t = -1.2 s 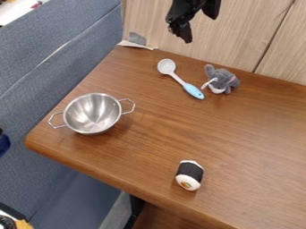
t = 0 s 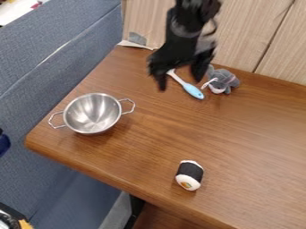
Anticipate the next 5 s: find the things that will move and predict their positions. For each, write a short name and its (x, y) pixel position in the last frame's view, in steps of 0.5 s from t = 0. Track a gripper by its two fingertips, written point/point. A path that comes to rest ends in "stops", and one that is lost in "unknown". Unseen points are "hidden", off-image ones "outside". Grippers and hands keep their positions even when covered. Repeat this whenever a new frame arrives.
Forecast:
steel bowl with two handles: (92, 113) (92, 113) (92, 113) (91, 113) (92, 113) (91, 116) (96, 119) (115, 114) (165, 105) (201, 115) (212, 124)
black robot gripper: (162, 90)/(197, 81) (126, 110)/(162, 109) (112, 108)/(145, 112) (105, 122)/(135, 125) (109, 124)/(127, 127) (112, 126)/(121, 127) (118, 126)/(124, 126) (137, 120)/(144, 120) (188, 114)/(195, 114) (223, 126)/(230, 127) (233, 136)/(241, 138)

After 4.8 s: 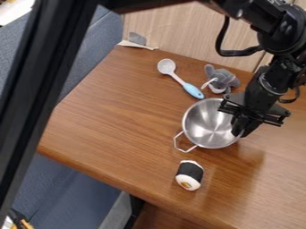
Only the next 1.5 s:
black robot gripper: (234, 135)/(242, 137) (230, 137)/(241, 139) (223, 135)/(250, 142) (222, 137)/(256, 145)

